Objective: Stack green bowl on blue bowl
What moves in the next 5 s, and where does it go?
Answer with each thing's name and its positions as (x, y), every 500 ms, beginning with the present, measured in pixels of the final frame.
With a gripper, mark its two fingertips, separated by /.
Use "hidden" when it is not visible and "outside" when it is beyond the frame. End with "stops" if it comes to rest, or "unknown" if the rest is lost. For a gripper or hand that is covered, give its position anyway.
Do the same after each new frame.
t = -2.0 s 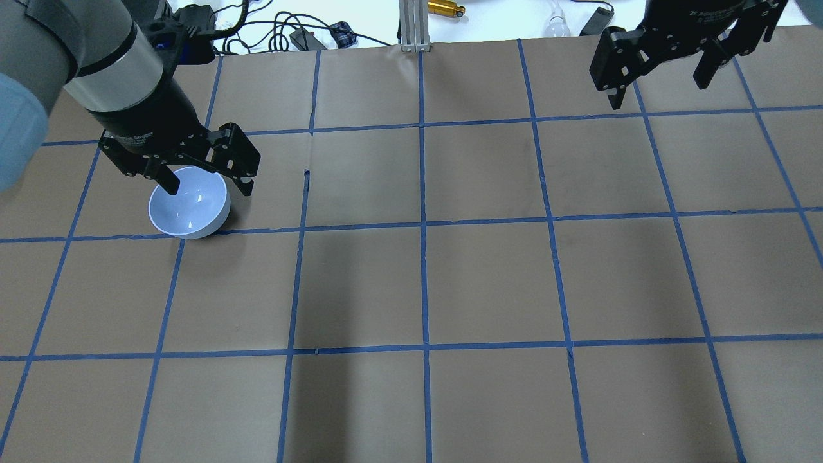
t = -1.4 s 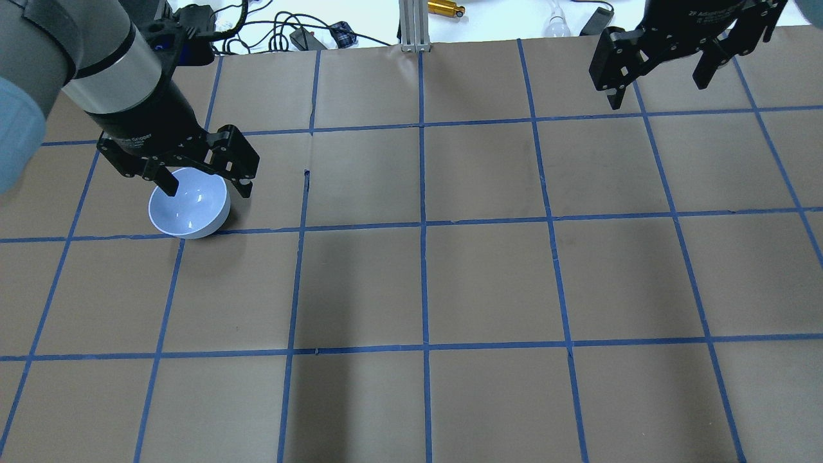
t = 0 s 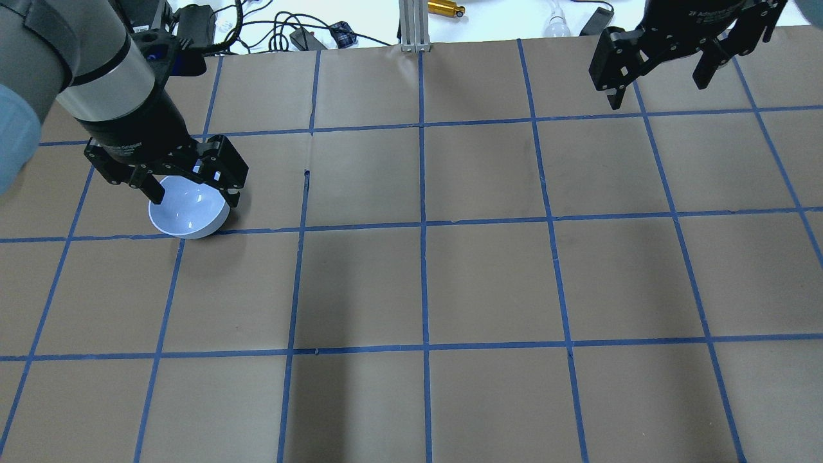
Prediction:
robot's left gripper: (169, 201)/(237, 205) (159, 200)/(226, 205) (90, 174)/(147, 190) (23, 156)/(67, 180) outside outside outside outside outside outside outside

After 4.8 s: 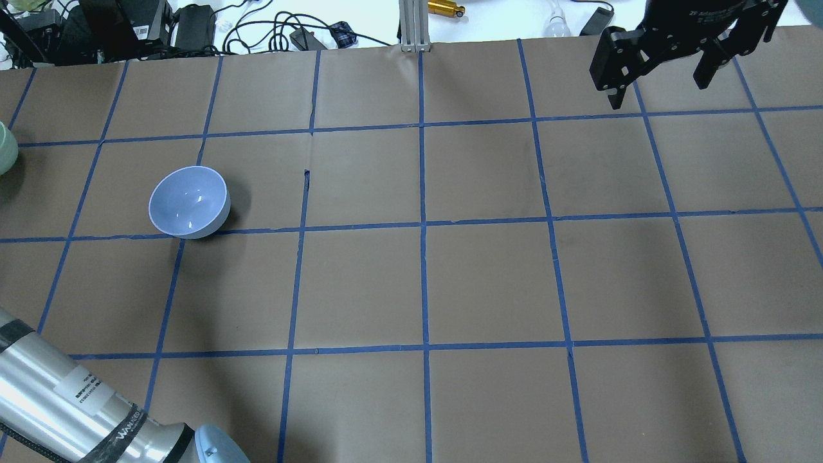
green bowl: (0, 149) (0, 149) (0, 149) hidden hidden hidden hidden hidden (45, 96) (74, 109) (121, 132)
robot's left gripper: outside outside outside outside outside outside outside outside (29, 120)/(29, 122) (101, 122)/(103, 124) (153, 150)/(156, 152)

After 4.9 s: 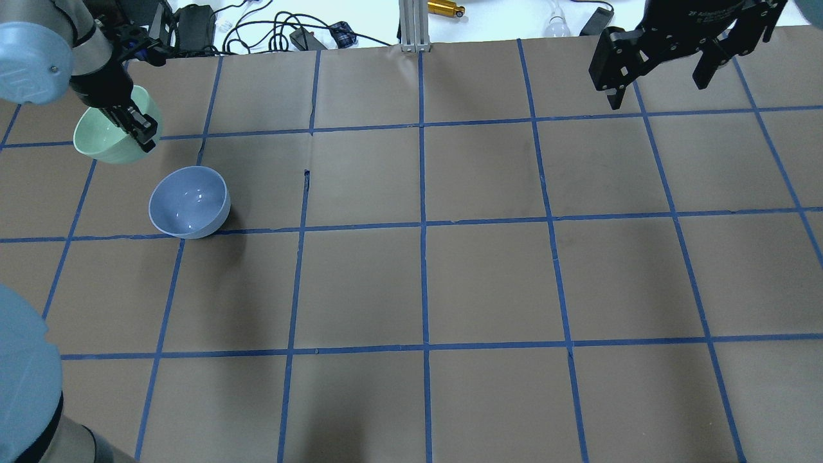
green bowl: (117, 127) (138, 156) (158, 184) (159, 191) (169, 196) (182, 201) stops
robot's left gripper: (147, 145)/(149, 146) (183, 180)/(185, 181) (199, 192)/(201, 193) (199, 200)/(202, 201) (196, 199)/(205, 203) (179, 179)/(223, 194) (200, 170)/(252, 178) (207, 152)/(268, 159) (192, 173)/(256, 180) (188, 178)/(253, 182) (197, 175)/(261, 176)

